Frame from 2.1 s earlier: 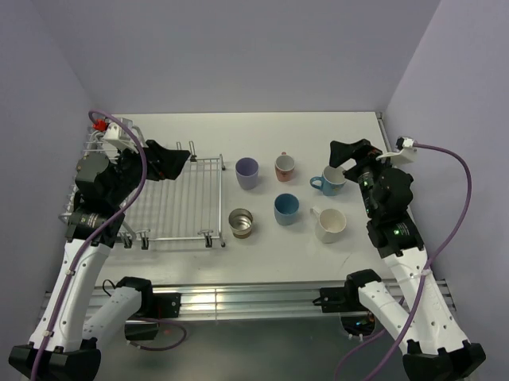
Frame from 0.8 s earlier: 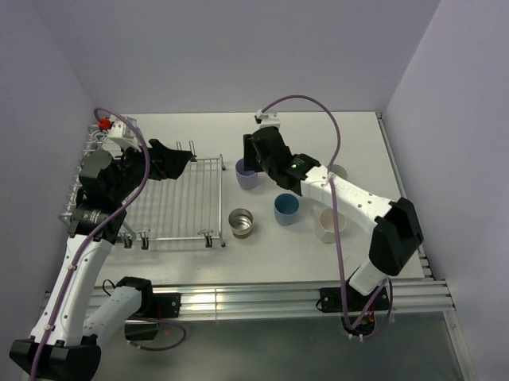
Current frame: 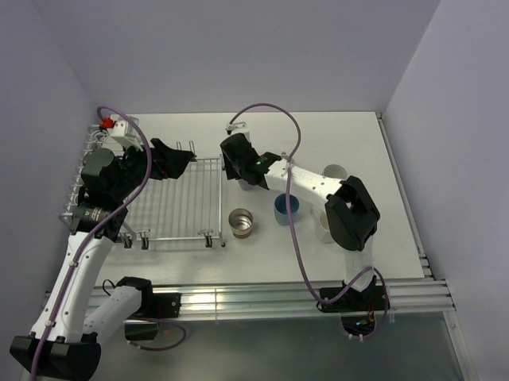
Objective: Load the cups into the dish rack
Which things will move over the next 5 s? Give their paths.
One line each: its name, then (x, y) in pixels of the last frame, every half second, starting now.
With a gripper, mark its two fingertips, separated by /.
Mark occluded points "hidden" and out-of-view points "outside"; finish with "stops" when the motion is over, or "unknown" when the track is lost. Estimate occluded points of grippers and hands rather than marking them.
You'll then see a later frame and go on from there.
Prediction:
purple plastic cup: (247, 173) (248, 173) (251, 166) (255, 151) (253, 145) (244, 143) (244, 139) (243, 137) (241, 139) (239, 141) (226, 143)
robot's left gripper: (169, 150)/(192, 152) (170, 150)/(192, 152) (170, 150)/(193, 152) (188, 137)/(204, 136) (214, 134)/(227, 133) (224, 135)/(236, 136) (232, 144)/(240, 149) (235, 144)/(242, 149) (236, 144)/(241, 147) (229, 140)/(237, 143) (215, 142)/(228, 143)
robot's right gripper: (231, 170)/(242, 168) (233, 174)/(242, 171) (241, 174)/(241, 174) (259, 134)/(259, 134) (251, 144)/(251, 144) (250, 136)/(250, 136) (255, 127)/(255, 127) (254, 129)/(254, 129) (255, 129)/(255, 129) (257, 129)/(258, 130) (263, 132)/(268, 135)

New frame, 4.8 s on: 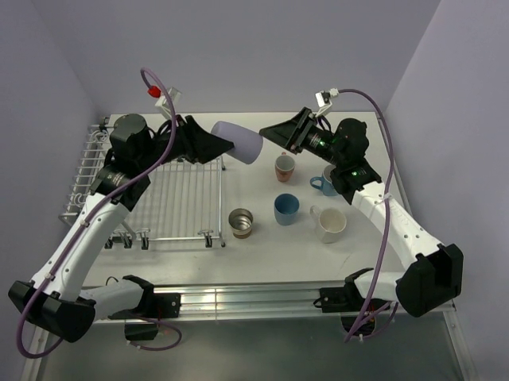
purple plastic cup: (237, 142) (211, 143) (185, 157) (172, 163) (164, 168) (161, 172) stops
robot's left gripper: (221, 141)/(232, 143) (197, 144)/(214, 142) (172, 158)/(191, 152) (162, 163)/(180, 156) (152, 167)/(168, 158) (147, 172)/(162, 163) (146, 173)/(162, 162) (146, 172)/(166, 158) (147, 174)/(168, 160) (152, 173)/(174, 160) (164, 163)/(189, 152)
robot's right gripper: (261, 130)/(265, 133) (268, 134)/(275, 138) (278, 139)/(287, 143) (278, 143)/(287, 146) (277, 145)/(286, 148) (276, 146)/(286, 149) (276, 147)/(285, 150) (275, 147)/(285, 150) (274, 148)/(284, 151) (274, 149)/(284, 152) (272, 172)/(283, 173)

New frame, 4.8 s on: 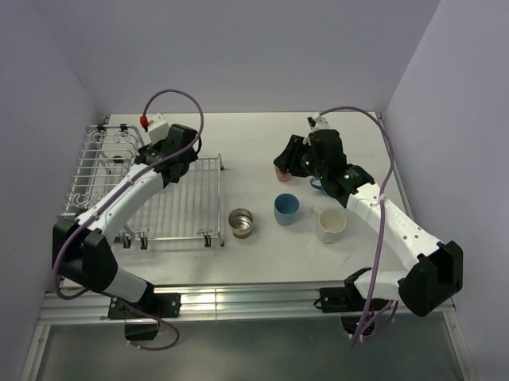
blue plastic cup: (286, 209) (286, 209) (286, 209) (288, 211) (290, 214) (288, 208) (277, 208) (267, 214) (264, 219) stops
robot's left gripper: (159, 167)/(183, 154) (166, 159)/(193, 150) (172, 164)/(198, 157) (173, 166)/(199, 160) (174, 167)/(200, 160) (174, 167)/(200, 160) (174, 168)/(200, 162) stops
robot's right gripper: (275, 161)/(285, 163) (277, 194)/(287, 194) (275, 202)/(285, 202) (273, 206)/(281, 206) (275, 207)/(284, 207) (280, 204)/(289, 203) (285, 205)/(294, 204) (273, 214)/(285, 214) (266, 218)/(279, 219) (270, 220)/(281, 221) (267, 233)/(279, 232)

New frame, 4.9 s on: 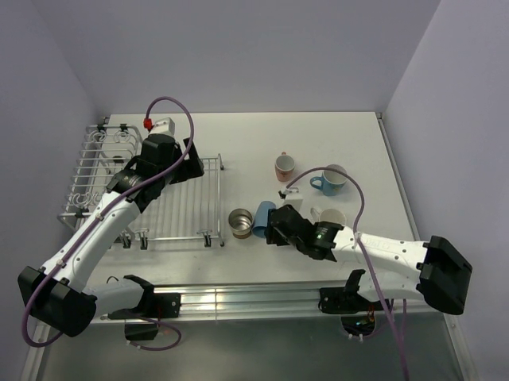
blue plastic cup: (265, 219) (262, 215) (259, 211) (259, 210) (259, 210) (259, 210) (259, 209) (259, 209) (264, 207) (269, 192) (269, 175)
robot's left gripper: (176, 171)/(202, 165) (176, 171)/(202, 165) (176, 171)/(202, 165) (176, 171)/(202, 165) (177, 171)/(202, 165) (177, 171)/(202, 165) (177, 171)/(202, 165) (177, 171)/(202, 165) (177, 171)/(203, 165) (182, 171)/(208, 166) (205, 164)/(227, 160)
robot's right gripper: (266, 232)/(278, 231) (273, 229)/(285, 229) (265, 220)/(277, 219) (269, 220)/(280, 220) (263, 219)/(274, 220) (253, 220)/(264, 224) (256, 217)/(266, 223) (256, 213)/(265, 219) (259, 211)/(261, 213) (265, 204)/(265, 204) (264, 180)/(264, 180)

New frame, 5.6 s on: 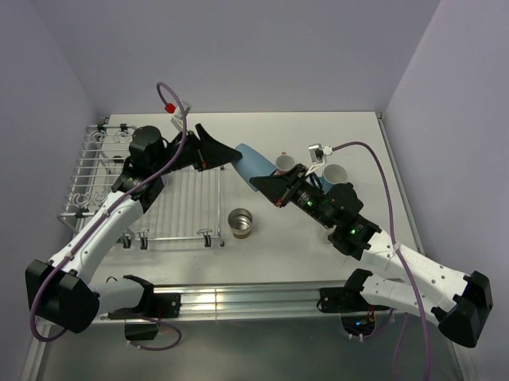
blue plastic cup: (254, 167) (247, 166) (242, 164) (241, 159) (221, 147) (191, 156) (185, 160) (180, 164) (180, 168) stops
robot's left gripper: (231, 156)/(241, 154) (235, 156)/(241, 155) (235, 156)/(240, 155) (234, 156)/(239, 155) (205, 129)/(220, 126) (174, 150)/(193, 143) (166, 155)/(185, 149) (164, 159)/(182, 152) (162, 162)/(183, 154) (165, 161)/(189, 153) (160, 145)/(187, 134)
robot's right gripper: (251, 178)/(251, 178) (243, 176)/(243, 176) (242, 176)/(242, 176) (243, 173)/(248, 172) (268, 172)/(277, 173) (264, 186)/(276, 188) (258, 190)/(271, 191) (258, 190)/(270, 191) (257, 190)/(269, 192) (257, 190)/(269, 192) (259, 195)/(271, 195)

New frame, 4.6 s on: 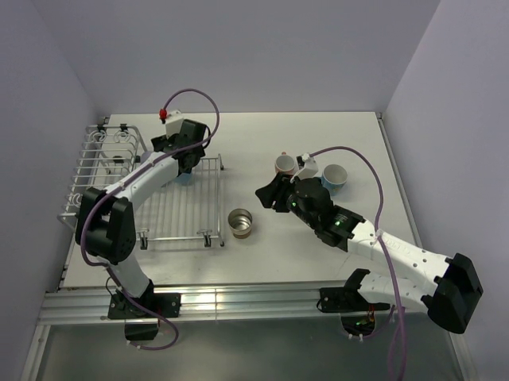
beige and brown metal cup: (240, 223) (240, 223) (240, 223) (240, 223) (242, 224) (258, 197) (252, 175) (250, 164) (254, 159) stops
robot's left gripper: (166, 160)/(190, 151) (158, 142)/(185, 130) (158, 138)/(188, 127) (160, 139)/(190, 129) (162, 140)/(192, 130) (178, 139)/(206, 132) (220, 146)/(236, 145) (234, 157)/(245, 158) (237, 160)/(248, 161) (242, 159)/(251, 160) (244, 159)/(251, 160)
robot's right gripper: (257, 191)/(269, 192) (254, 199)/(266, 199) (231, 221)/(242, 217) (226, 227)/(236, 222) (232, 225)/(232, 225) (254, 194)/(254, 194) (253, 170)/(253, 170) (255, 156)/(255, 156) (260, 150)/(260, 150) stops

